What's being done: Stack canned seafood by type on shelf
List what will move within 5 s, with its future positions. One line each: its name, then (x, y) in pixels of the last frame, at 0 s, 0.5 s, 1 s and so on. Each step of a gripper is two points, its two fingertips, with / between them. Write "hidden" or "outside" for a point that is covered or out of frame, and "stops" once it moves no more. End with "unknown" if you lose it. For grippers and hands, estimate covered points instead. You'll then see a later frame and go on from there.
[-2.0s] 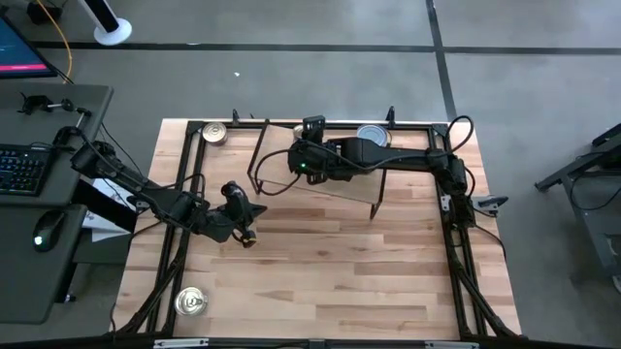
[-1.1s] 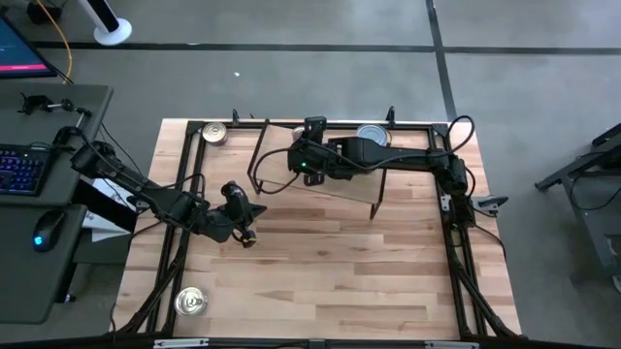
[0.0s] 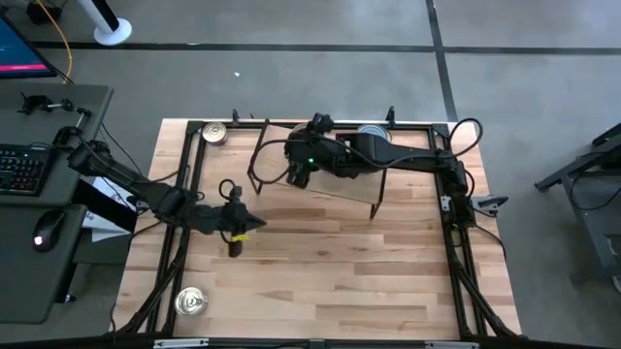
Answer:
silver can with purple-blue label: (191, 302) (191, 302) hidden hidden (232, 296) (288, 280) (298, 275) (299, 277) (295, 280) (289, 283) (289, 284)
robot's left gripper: (267, 223)/(267, 223) (250, 251)/(250, 251) (208, 296)/(208, 296) (189, 299)/(189, 299) (236, 290)/(236, 290) (295, 275)/(295, 275) (289, 268)/(289, 268) (289, 276)/(289, 276) (288, 274)/(288, 274) (284, 270)/(284, 270) (260, 252)/(260, 252)
robot's right gripper: (288, 155)/(298, 133) (305, 251)/(308, 233) (342, 317)/(342, 316) (346, 329)/(346, 329) (345, 297)/(345, 297) (329, 280)/(329, 280) (320, 282)/(320, 282) (315, 274)/(315, 274) (307, 284)/(307, 284) (298, 278)/(298, 278) (291, 277)/(291, 277)

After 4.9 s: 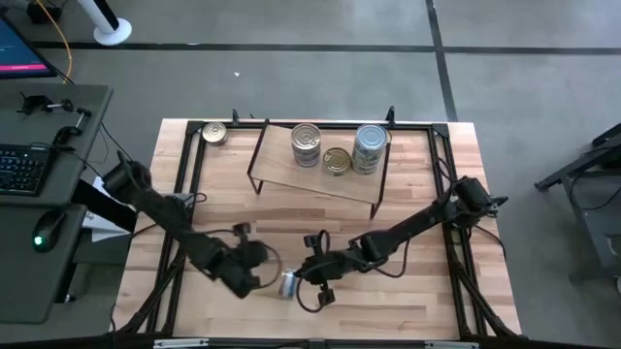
silver can with purple-blue label: (288, 284) (290, 282) (293, 281) (292, 277) (292, 273) (292, 269) (293, 263) (294, 261) hidden hidden (280, 226)
robot's left gripper: (266, 252)/(266, 252) (248, 266)/(248, 266) (250, 272)/(250, 272) (254, 277)/(254, 277) (263, 286)/(263, 286) (266, 291)/(266, 291) (266, 289)/(266, 289) (268, 286)/(268, 286) (268, 284)/(268, 284) (263, 249)/(263, 249) (229, 179)/(229, 179)
robot's right gripper: (294, 275)/(294, 275) (287, 273)/(282, 262) (299, 285)/(285, 273) (298, 274)/(284, 264) (297, 270)/(283, 260) (304, 271)/(290, 261) (299, 270)/(289, 255) (299, 272)/(293, 255) (298, 273)/(293, 257) (294, 271)/(292, 260) (275, 239)/(276, 226)

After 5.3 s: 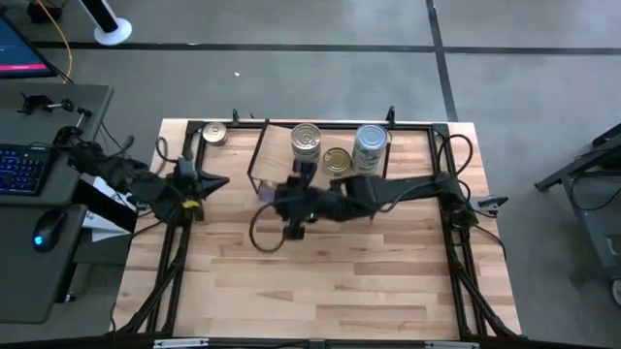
silver can with purple-blue label: (272, 192) (291, 132) (306, 124) (304, 129) stops
robot's left gripper: (230, 179)/(230, 179) (252, 202)/(252, 202) (258, 206)/(258, 206) (258, 206)/(258, 206) (258, 206)/(258, 206) (258, 206)/(258, 206) (259, 211)/(259, 211) (237, 169)/(237, 169) (231, 161)/(231, 161) stops
robot's right gripper: (274, 202)/(276, 189) (291, 145)/(293, 132) (306, 133)/(306, 120) (303, 139)/(302, 124) (301, 140)/(303, 125) (299, 146)/(300, 131) (294, 155)/(295, 133) (299, 181)/(301, 158) (317, 206)/(321, 184) (325, 247)/(325, 240) (354, 225)/(354, 225)

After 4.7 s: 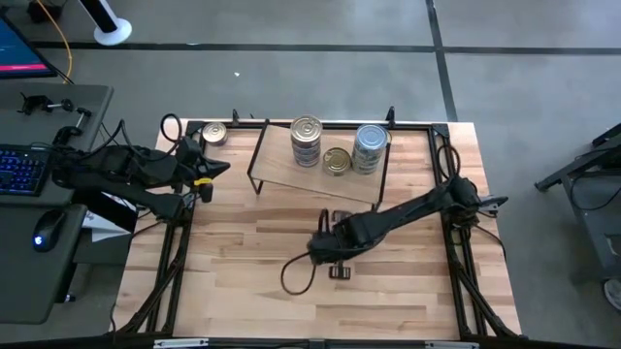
silver can with teal label: (215, 134) (215, 134) (215, 134) (215, 134) hidden hidden hidden hidden hidden hidden (215, 178)
robot's left gripper: (230, 165)/(230, 165) (230, 162)/(230, 162) (232, 159)/(232, 159) (228, 155)/(228, 155) (216, 144)/(216, 144) (221, 132)/(221, 132) (219, 129)/(219, 129) (228, 136)/(228, 136) (233, 151)/(233, 151) (216, 168)/(216, 168) (217, 185)/(217, 185)
robot's right gripper: (333, 248)/(333, 247) (359, 215)/(359, 215) (367, 199)/(367, 199) (379, 185)/(379, 185) (367, 192)/(367, 192) (357, 214)/(357, 214) (360, 222)/(360, 222) stops

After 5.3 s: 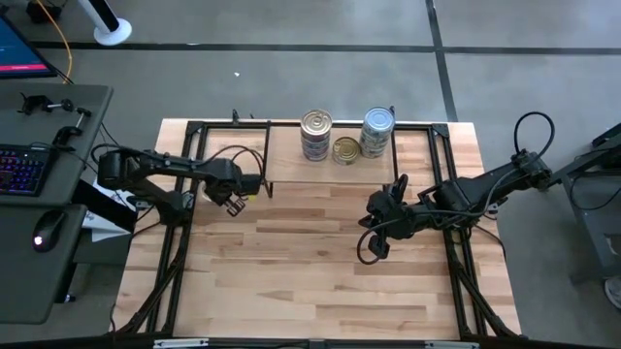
silver can with teal label: (213, 190) (218, 218) hidden hidden hidden (311, 261) (311, 261) (308, 261) (304, 262) (300, 263) hidden
robot's left gripper: (217, 197)/(217, 197) (219, 226)/(219, 226) (227, 258)/(227, 258) (286, 260)/(286, 260) (316, 265)/(316, 265) (296, 256)/(296, 256) (300, 263)/(300, 263) (298, 261)/(298, 261) (291, 258)/(291, 258) (274, 252)/(274, 252) (259, 247)/(259, 247)
robot's right gripper: (360, 223)/(360, 223) (359, 222)/(359, 222) (355, 226)/(355, 226) (355, 261)/(355, 261) (359, 265)/(359, 265) (346, 274)/(346, 274) (334, 263)/(334, 263) (323, 261)/(323, 261) (311, 265)/(311, 265) (307, 268)/(307, 268) (305, 266)/(297, 254)

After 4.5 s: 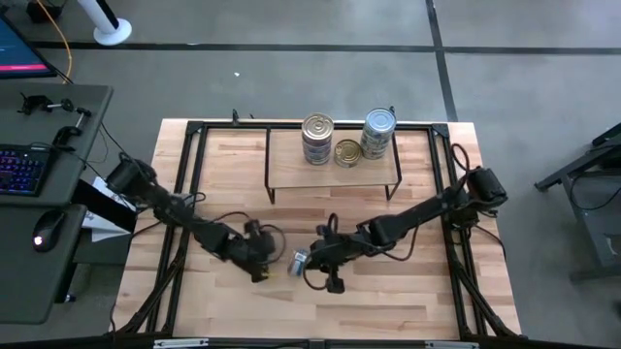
silver can with teal label: (300, 263) hidden hidden hidden hidden hidden hidden (312, 118) stops
robot's left gripper: (274, 252)/(274, 252) (259, 247)/(259, 247) (259, 247)/(259, 247) (258, 247)/(258, 247) (250, 225)/(250, 225) (247, 204)/(247, 204) stops
robot's right gripper: (307, 268)/(307, 268) (305, 266)/(297, 254) (310, 262)/(295, 248) (313, 263)/(298, 251) (300, 252)/(292, 243) (295, 183)/(295, 171) (312, 131)/(313, 119) (316, 123)/(317, 110) (318, 123)/(319, 109) (317, 126)/(317, 112) (315, 132)/(317, 116)

